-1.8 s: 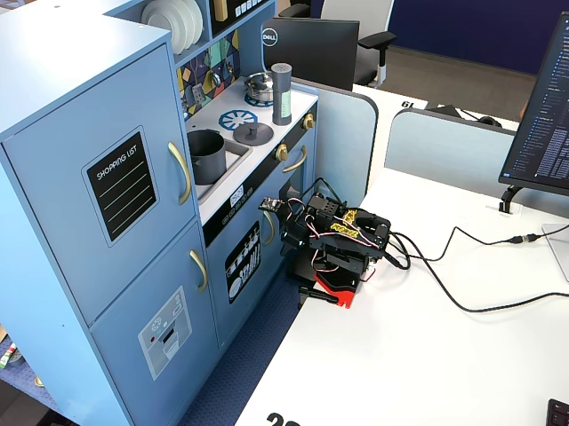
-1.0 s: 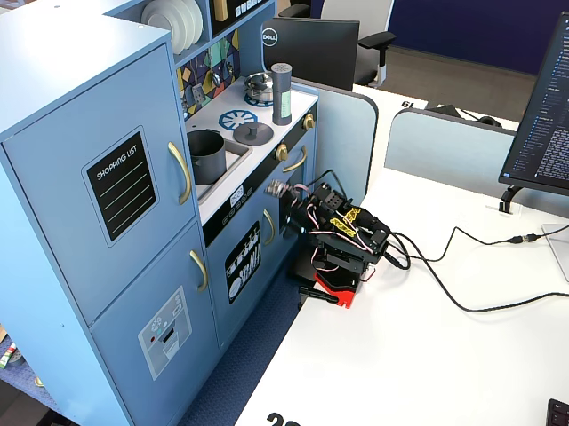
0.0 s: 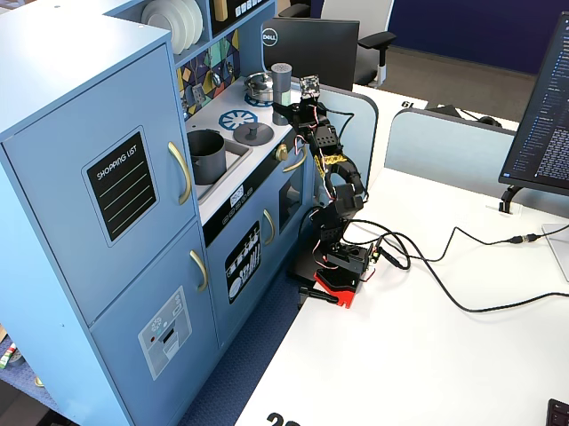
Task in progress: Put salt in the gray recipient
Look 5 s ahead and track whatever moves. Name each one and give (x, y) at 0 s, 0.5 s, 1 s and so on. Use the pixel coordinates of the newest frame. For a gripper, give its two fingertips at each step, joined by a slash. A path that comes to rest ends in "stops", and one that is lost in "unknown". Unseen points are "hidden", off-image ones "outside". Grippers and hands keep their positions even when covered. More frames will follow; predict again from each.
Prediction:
gray salt shaker: (282, 94) (282, 94) (282, 94) (276, 91) (243, 101) (210, 112) (196, 116) (193, 117) (191, 117) stops
black robot gripper: (272, 105)/(295, 99) (266, 99)/(290, 94) (264, 96)/(285, 91) (261, 88)/(280, 86) (228, 92)/(242, 102) (195, 96)/(203, 118) (182, 98)/(187, 125) (182, 99)/(185, 126) (181, 99)/(183, 127) stops

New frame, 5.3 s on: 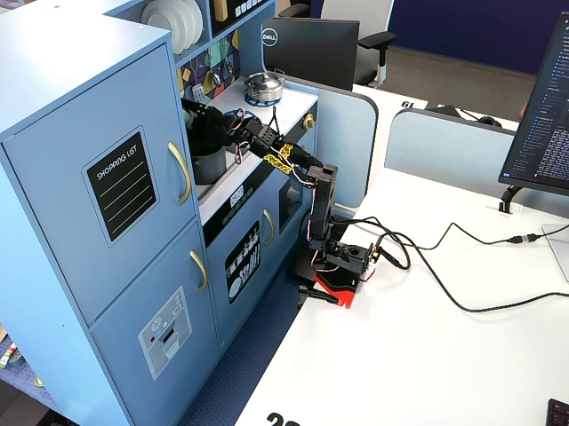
gray salt shaker: (185, 116) (227, 88) (270, 61) (279, 72) (279, 89) (275, 93) (278, 95) stops
black robot gripper: (177, 99)/(178, 126) (217, 77)/(227, 93) (257, 55)/(276, 60) (267, 70)/(285, 67) (266, 88)/(285, 84) (262, 90)/(281, 87) (263, 92)/(283, 90) (267, 102)/(289, 97) (273, 149)/(288, 143) (274, 213)/(282, 211) (278, 233)/(284, 231)

